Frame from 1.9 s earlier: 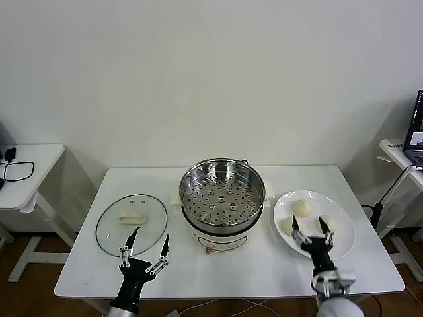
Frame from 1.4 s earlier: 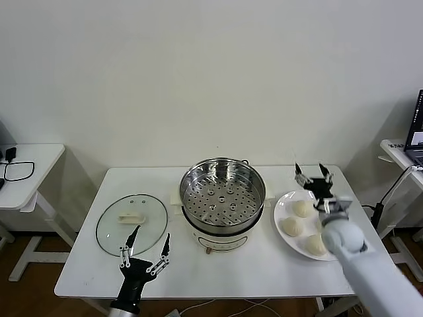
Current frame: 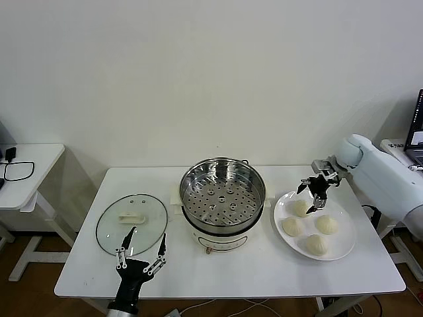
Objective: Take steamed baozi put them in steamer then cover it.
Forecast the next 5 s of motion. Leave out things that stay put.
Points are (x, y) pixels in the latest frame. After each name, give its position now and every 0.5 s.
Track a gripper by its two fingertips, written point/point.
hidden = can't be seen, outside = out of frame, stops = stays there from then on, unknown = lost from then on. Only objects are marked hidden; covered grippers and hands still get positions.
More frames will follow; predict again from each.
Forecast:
white baozi: (302, 208) (302, 208) (301, 208) (300, 200) (288, 174) (240, 161) (218, 178) (217, 181) stops
robot's right gripper: (301, 193)/(311, 214) (303, 195)/(312, 215) (301, 199)/(309, 218) (302, 199)/(308, 214) (277, 163)/(287, 177) (228, 160)/(245, 168) (210, 177)/(228, 180) (209, 182)/(228, 185) (219, 168)/(242, 176) (276, 165)/(292, 185) (296, 204)/(307, 226)

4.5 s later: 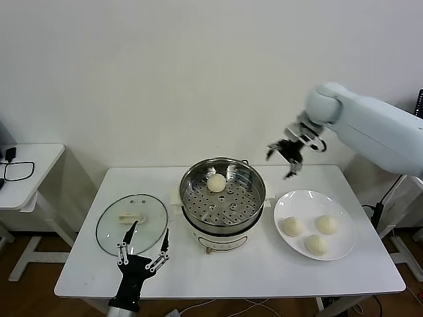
white baozi: (291, 227) (291, 227) (291, 227) (291, 225) (279, 208) (263, 187) (243, 179) (217, 192) (201, 200) stops
robot's right gripper: (276, 165)/(292, 185) (296, 204)/(307, 226) (292, 213)/(299, 234) (290, 217)/(296, 234) (294, 206)/(299, 221) (278, 169)/(286, 184) (228, 175)/(237, 190) (202, 189)/(211, 203) (196, 191)/(207, 209) (206, 182)/(219, 202) (274, 172)/(289, 193)

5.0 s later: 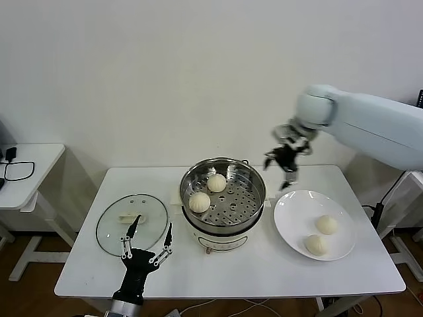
white baozi: (317, 245) (317, 245) (317, 245) (316, 244) (312, 221) (278, 178) (245, 197) (230, 209) (229, 213) stops
robot's right gripper: (274, 172)/(289, 193) (317, 210)/(333, 232) (317, 232)/(332, 254) (312, 235)/(325, 254) (311, 220)/(323, 236) (269, 172)/(286, 185) (229, 195)/(249, 198) (221, 212)/(241, 209) (219, 213)/(244, 209) (240, 173)/(266, 182) (316, 172)/(331, 192)

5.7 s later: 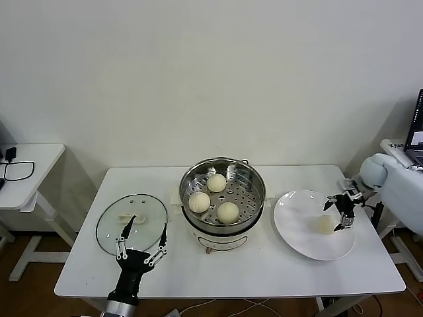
white baozi: (327, 225) (323, 211) (319, 198) (288, 191) (251, 185) (243, 191) stops
robot's left gripper: (133, 216)/(166, 224) (134, 217)/(166, 224) (135, 215)/(168, 223) (136, 215)/(169, 223) (134, 214)/(167, 222) (132, 214)/(165, 222) (130, 212)/(163, 220) (126, 207)/(158, 216) (121, 203)/(149, 214) (126, 208)/(140, 223) (128, 211)/(135, 225)
robot's right gripper: (328, 210)/(337, 231) (326, 216)/(334, 235) (321, 197)/(328, 212) (273, 166)/(283, 181) (244, 175)/(255, 189) (240, 184)/(251, 199) (238, 180)/(251, 198) (217, 155)/(223, 180) (244, 109)/(226, 131) (303, 142)/(277, 147) (322, 176)/(296, 177)

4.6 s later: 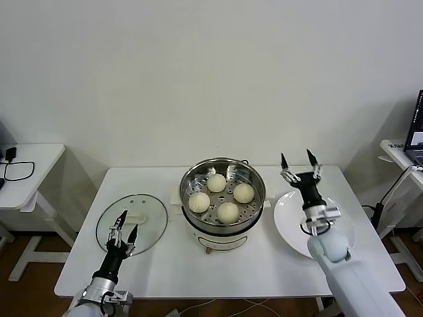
glass lid with cream handle: (132, 225) (132, 225) (132, 225) (132, 225) (132, 225) (126, 217) (126, 204) (166, 185) (210, 186) (219, 188) (220, 189)
robot's left gripper: (126, 210)/(138, 224) (128, 209)/(134, 223) (126, 203)/(130, 218) (128, 199)/(132, 213) (129, 199)/(132, 209) (130, 205)/(130, 207) (115, 183)/(116, 185) (144, 156)/(146, 158) (202, 159)/(204, 162) (217, 160)/(217, 162) (219, 161)/(219, 164)
robot's right gripper: (311, 151)/(284, 154) (323, 180)/(297, 180) (325, 190)/(299, 189) (324, 193)/(298, 192) (324, 192)/(298, 192) (322, 191)/(296, 191) (318, 189)/(292, 189) (316, 189)/(290, 189) (322, 190)/(296, 189) (325, 195)/(299, 194) (327, 197)/(301, 196)

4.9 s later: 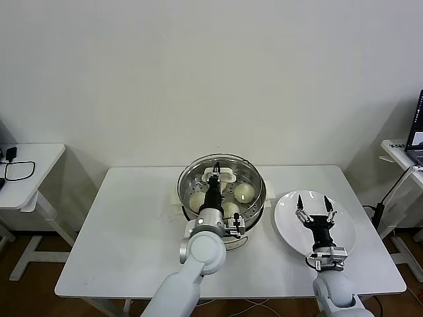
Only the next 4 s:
robot's left gripper: (218, 161)/(218, 164) (222, 163)/(222, 166) (224, 165)/(224, 168) (223, 165)/(222, 173) (219, 168)/(222, 187) (174, 168)/(195, 186) (131, 184)/(160, 191) (127, 195)/(155, 200) unknown

